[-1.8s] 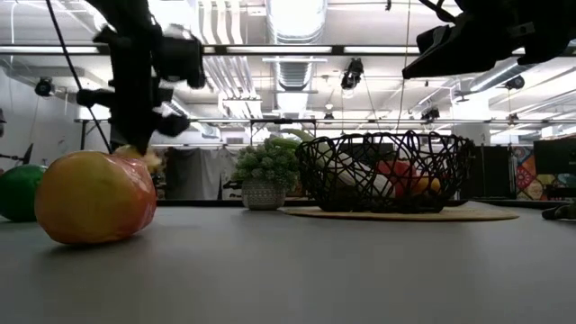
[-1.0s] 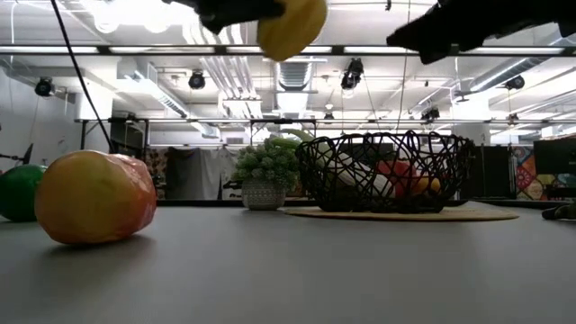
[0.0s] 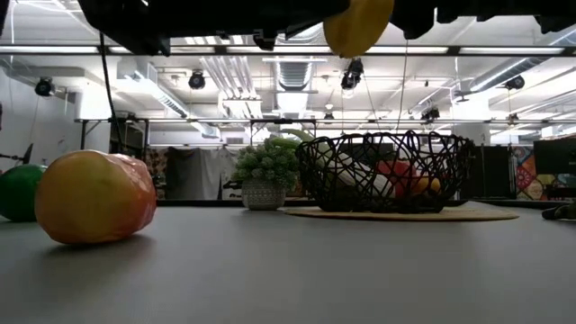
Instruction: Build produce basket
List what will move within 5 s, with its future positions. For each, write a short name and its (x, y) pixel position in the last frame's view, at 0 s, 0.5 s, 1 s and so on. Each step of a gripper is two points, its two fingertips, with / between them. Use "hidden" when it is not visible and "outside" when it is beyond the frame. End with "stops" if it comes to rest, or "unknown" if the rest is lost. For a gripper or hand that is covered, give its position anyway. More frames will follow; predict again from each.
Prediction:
yellow star fruit: (358, 18) (363, 17) (366, 17) (363, 38) (356, 73) (356, 120) (361, 157) (362, 162) (359, 176) stops
robot's left gripper: (341, 6)/(342, 5) outside (348, 5)/outside (328, 23)/(336, 19) (289, 8)/(294, 5) outside outside outside outside (260, 44)/(264, 27) (175, 136)/(178, 122)
robot's right gripper: outside/(364, 4) outside/(354, 3) outside/(355, 4) (359, 9)/(357, 27) (345, 50)/(352, 63) (345, 112)/(358, 120) (350, 149)/(366, 153) (349, 152)/(371, 156) (351, 143)/(373, 148) (362, 92)/(374, 105) (375, 58)/(373, 77)

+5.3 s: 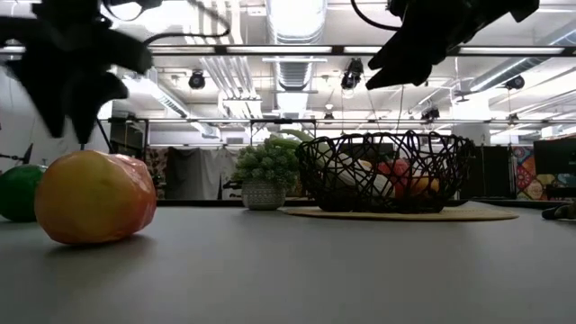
green lime: (23, 193) (23, 193) (23, 193) (41, 184) (129, 139) (218, 89) (276, 64) (303, 67) (310, 64) (310, 63) (315, 63)
robot's left gripper: (84, 138)/(61, 132) (52, 155)/(1, 153) (46, 174)/outside (39, 183)/outside (76, 169)/(43, 174) (215, 95)/(212, 89) (276, 67)/(285, 53) (292, 79)/(305, 67) (298, 75)/(311, 64) stops
robot's right gripper: (371, 66)/(369, 84) (369, 74)/(368, 90) (370, 74)/(368, 91) (370, 75)/(368, 91) (371, 78)/(369, 93) (359, 66)/(357, 82) (335, 55)/(335, 73) (315, 45)/(315, 64) stops

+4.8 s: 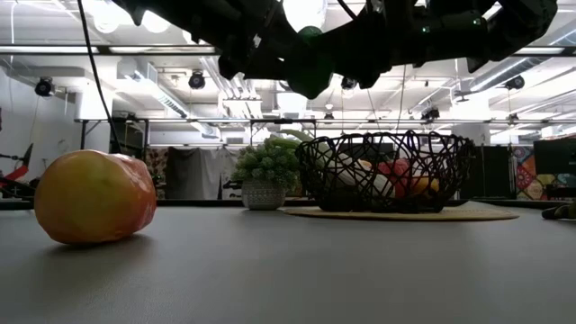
green lime: (310, 63) (324, 62) (359, 86) (380, 108) (401, 130) (418, 149) (419, 150) (422, 157) (423, 185) stops
robot's left gripper: (297, 75)/(313, 61) (295, 64)/(308, 55) (290, 44)/(301, 38) (289, 44)/(300, 38) (289, 45)/(299, 40) (288, 46)/(299, 42) (288, 47)/(298, 42) (288, 47)/(298, 42) (288, 48)/(298, 44) (288, 49)/(298, 43) (289, 39)/(295, 30)
robot's right gripper: (313, 48)/(314, 61) (327, 47)/(327, 61) (355, 75)/(359, 81) (402, 101)/(400, 101) (419, 129)/(402, 123) (424, 149)/(404, 143) (423, 150)/(405, 143) (427, 150)/(406, 142) (422, 144)/(401, 135) (340, 100)/(344, 96) (336, 44)/(325, 65)

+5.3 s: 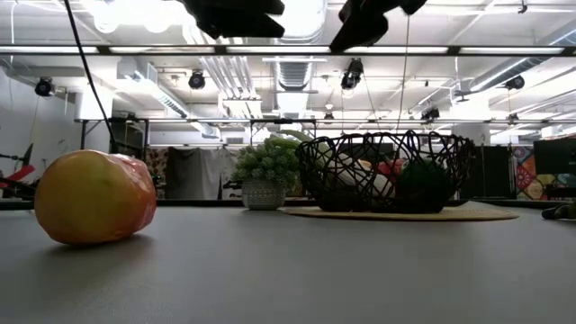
red and yellow mango: (95, 197) (95, 197) (95, 197) (95, 197) (96, 191) (96, 180) (119, 154) (235, 67) (298, 19) (329, 11) (359, 10)
robot's left gripper: (282, 30)/(283, 12) (209, 80)/(231, 30) (129, 106)/(181, 73) (82, 142)/(142, 136) (87, 155)/(147, 153) (80, 183)/(139, 182) (131, 146)/(165, 139) (261, 51)/(277, 32) (289, 1)/outside outside outside
robot's right gripper: (364, 18)/(338, 49) (411, 46)/(367, 72) (427, 71)/(377, 88) (445, 45)/(394, 67) (448, 47)/(397, 68) (448, 47)/(397, 68) (444, 43)/(393, 64) (419, 13)/(372, 35) outside outside outside

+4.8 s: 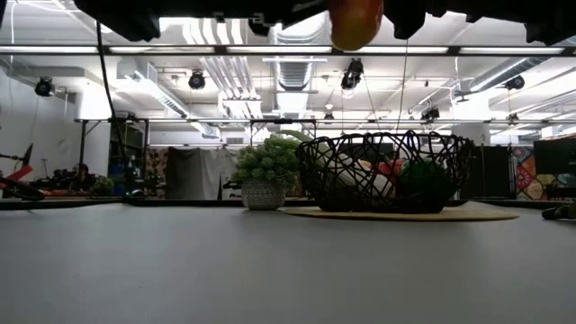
red and yellow mango: (356, 10) (363, 10) (364, 11) (374, 39) (386, 73) (398, 107) (406, 132) (413, 153) (409, 161) (408, 166) (408, 166)
robot's left gripper: outside outside outside (342, 14)/(359, 5) (311, 28)/(327, 28) (309, 27)/(325, 25) (309, 28)/(326, 24) (309, 28)/(325, 25) (309, 28)/(325, 25) (309, 28)/(325, 24) (306, 38)/(322, 33)
robot's right gripper: outside outside outside outside/(356, 5) (353, 40)/(362, 48) (380, 96)/(392, 93) (395, 120)/(407, 117) (396, 146)/(407, 140) (395, 153)/(410, 145) (390, 130)/(403, 126) (377, 105)/(382, 107)

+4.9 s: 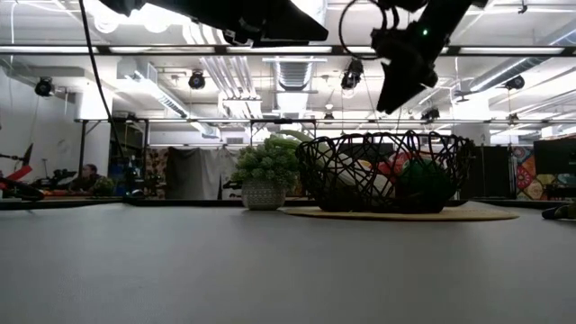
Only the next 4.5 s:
robot's left gripper: (306, 39)/(322, 34) (304, 44)/(320, 35) (254, 110)/(269, 88) outside/(15, 148) outside outside outside outside outside (80, 104)/(89, 91)
robot's right gripper: (381, 109)/(388, 111) (362, 75)/(359, 80) (386, 45)/(377, 50) (394, 53)/(386, 56) (396, 58)/(388, 61) stops

